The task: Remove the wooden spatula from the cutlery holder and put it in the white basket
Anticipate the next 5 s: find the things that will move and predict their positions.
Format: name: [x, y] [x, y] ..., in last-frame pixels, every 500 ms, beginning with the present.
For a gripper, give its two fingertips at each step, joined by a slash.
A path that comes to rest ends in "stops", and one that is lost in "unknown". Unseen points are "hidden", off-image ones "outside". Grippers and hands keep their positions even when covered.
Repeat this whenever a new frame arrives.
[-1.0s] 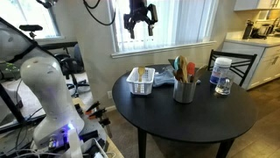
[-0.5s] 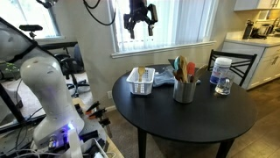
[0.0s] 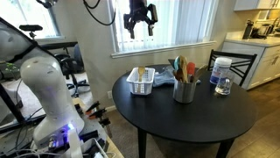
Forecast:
gripper: [150, 36]/[134, 39] [153, 36]/[137, 39] [167, 43]/[152, 45] [172, 42]/[158, 45] [184, 55]/[169, 54] [186, 58]/[171, 56] [186, 59]/[170, 57] [187, 66]/[171, 64] [191, 68]/[177, 68] [190, 70]/[183, 71] [191, 69]/[190, 69]

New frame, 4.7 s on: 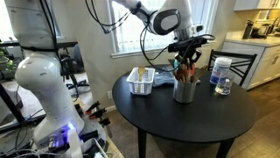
light wooden spatula: [186, 75] [191, 74] [188, 61] [179, 51] [168, 43] [156, 42] [146, 54] [145, 65] [149, 72] [150, 77] [149, 79]
brown wooden spoon: [195, 79] [200, 79] [198, 75] [196, 73] [195, 72] stops
gripper: [191, 69]/[189, 70] [191, 68]/[190, 69] [189, 53]/[188, 53] [179, 41]/[178, 41] [167, 25]/[166, 26] [153, 29]/[152, 29] [144, 42]/[143, 42] [145, 57]/[145, 57] [150, 59]/[150, 59] [152, 65]/[146, 65] [155, 59]/[144, 59]

